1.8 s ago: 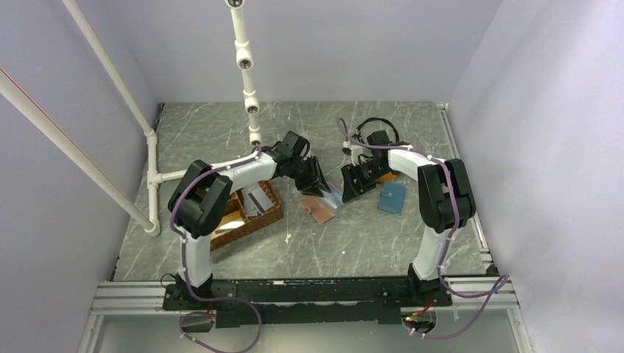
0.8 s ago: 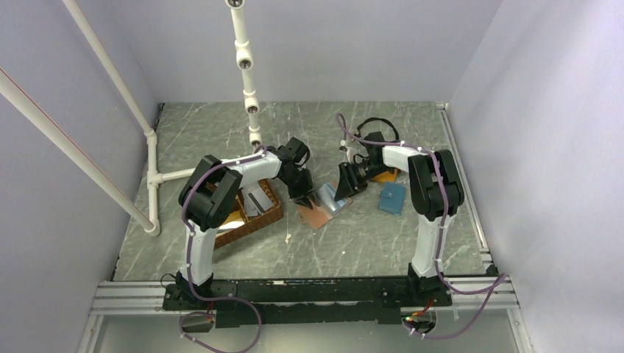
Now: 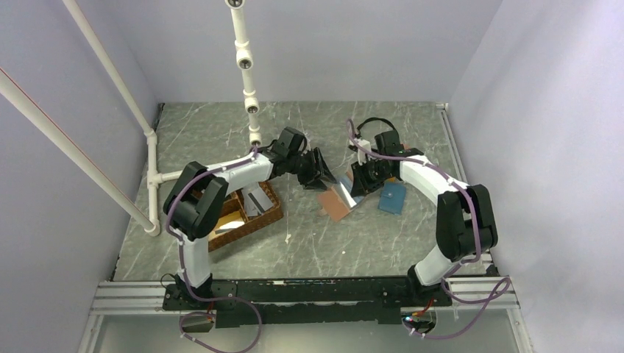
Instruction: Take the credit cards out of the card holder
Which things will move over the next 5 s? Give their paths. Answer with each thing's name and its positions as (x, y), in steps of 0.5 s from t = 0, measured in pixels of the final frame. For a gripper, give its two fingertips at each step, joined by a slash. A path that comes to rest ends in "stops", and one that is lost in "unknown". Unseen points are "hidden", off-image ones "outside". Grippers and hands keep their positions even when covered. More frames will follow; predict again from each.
brown card holder with blue sleeves: (341, 198) (339, 205) (339, 206) (340, 207) stops
robot's left gripper: (327, 188)/(336, 182) (326, 196)/(336, 189) (322, 204)/(332, 197) (318, 208)/(328, 202) (317, 209)/(327, 203) (316, 212)/(327, 207) (314, 216)/(325, 210) (310, 215)/(320, 209) (322, 197)/(326, 194) (327, 200)/(330, 196) (333, 201)/(336, 198)
robot's right gripper: (352, 194)/(355, 192) (345, 202)/(351, 197) (344, 203)/(352, 198) (345, 200)/(354, 195) (347, 204)/(361, 196) (346, 205)/(363, 190) (338, 220)/(342, 212) (333, 226)/(334, 225) (336, 223)/(337, 221) stops

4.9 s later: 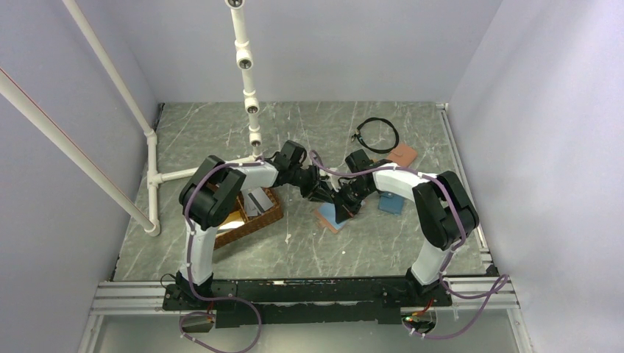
robot's left gripper: (333, 201)/(336, 198) (338, 204)/(341, 202) (333, 213)/(335, 211) (331, 215)/(334, 212) (332, 213)/(336, 210) (333, 210)/(338, 206) stops
robot's right gripper: (337, 221)/(337, 221) (337, 221)/(337, 220) (340, 216)/(341, 216) (348, 201)/(350, 200) (349, 197)/(351, 195) (351, 196)/(354, 195) (349, 199)/(352, 198) (347, 201)/(350, 200) stops

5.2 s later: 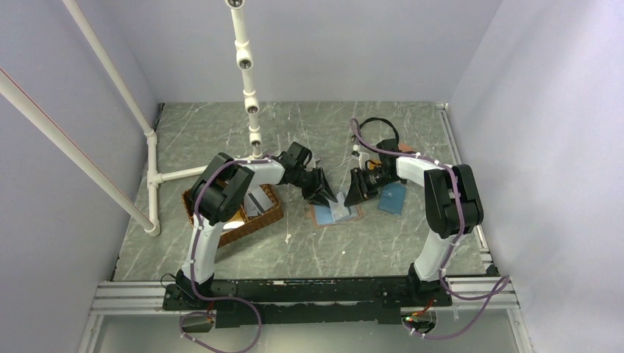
robot's left gripper: (331, 206)/(337, 201) (328, 203)/(334, 198) (329, 202)/(334, 197) (328, 202)/(334, 197) (328, 202)/(334, 197) (329, 202)/(334, 197) (328, 202)/(333, 198) (328, 202)/(333, 198) (324, 207)/(330, 202) (323, 213)/(329, 208) (326, 212)/(326, 212)

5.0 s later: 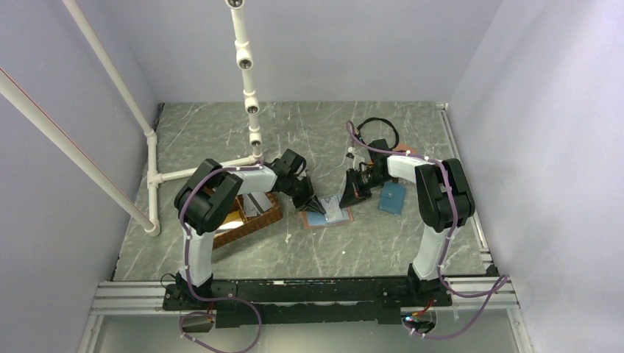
silver credit card: (331, 209) (331, 209) (331, 209) (331, 209) (331, 209) (330, 209) (329, 209) (322, 210) (319, 211) (316, 211) (320, 204)
robot's left gripper: (326, 212)/(326, 212) (323, 211)/(323, 211) (321, 207)/(323, 206) (319, 215)/(323, 212) (323, 214)/(328, 210) (326, 212)/(326, 212) (323, 212)/(323, 212) (316, 213)/(316, 213) (313, 214)/(313, 214) (312, 213)/(312, 213) (315, 206)/(315, 206)

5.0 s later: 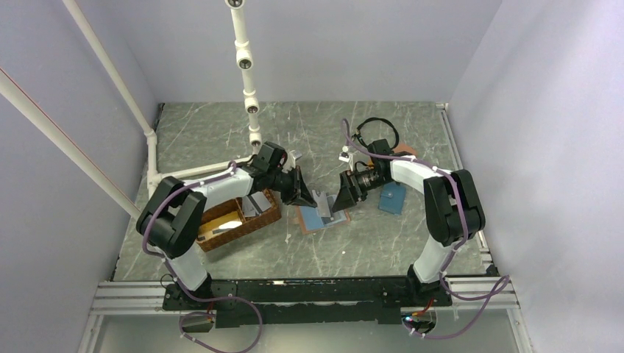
silver credit card: (321, 204) (327, 191) (332, 185) (333, 184) (333, 185) (333, 185) (325, 186) (289, 187) (257, 189) (252, 193) (253, 197)
robot's left gripper: (316, 205)/(316, 205) (323, 194)/(323, 194) (319, 194)/(329, 186) (322, 186)/(331, 175) (323, 190)/(332, 178) (331, 184)/(334, 179) (331, 181)/(331, 181) (288, 181)/(288, 181) (248, 181)/(248, 181) (246, 183)/(250, 180) (219, 171)/(241, 158)
robot's right gripper: (333, 209)/(338, 206) (327, 201)/(330, 202) (329, 198)/(329, 199) (331, 198)/(331, 198) (330, 199)/(330, 199) (329, 198)/(329, 199) (331, 198)/(328, 198) (333, 203)/(332, 196) (334, 205)/(335, 198) stops

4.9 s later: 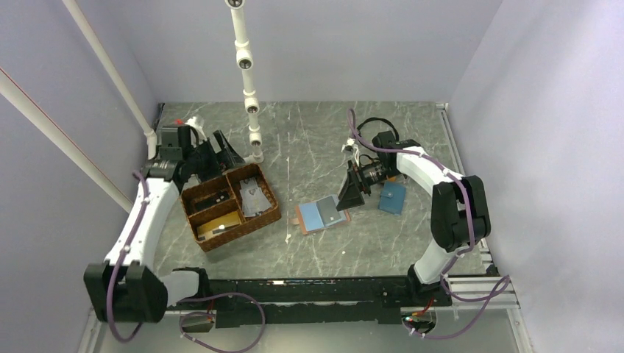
brown card holder with blue sleeves: (323, 215) (323, 215) (323, 215) (323, 215) (323, 215) (323, 215) (324, 216) (324, 216) (321, 216) (325, 210) (333, 206)
robot's left gripper: (222, 172)/(243, 161) (231, 180)/(247, 168) (286, 211)/(302, 206) (305, 222)/(311, 220) (314, 219)/(320, 217) (319, 220)/(323, 218) (312, 220)/(330, 211) (314, 214)/(329, 204) (314, 215)/(319, 212) (319, 211)/(319, 211) (329, 203)/(329, 203)
robot's right gripper: (337, 208)/(339, 198) (335, 204)/(339, 191) (336, 209)/(343, 205) (337, 210)/(342, 209) (337, 210)/(341, 209) (334, 209)/(336, 209) (331, 209)/(331, 209) (329, 212)/(329, 212) (334, 212)/(335, 212) (333, 207)/(338, 205) (332, 205)/(336, 206)

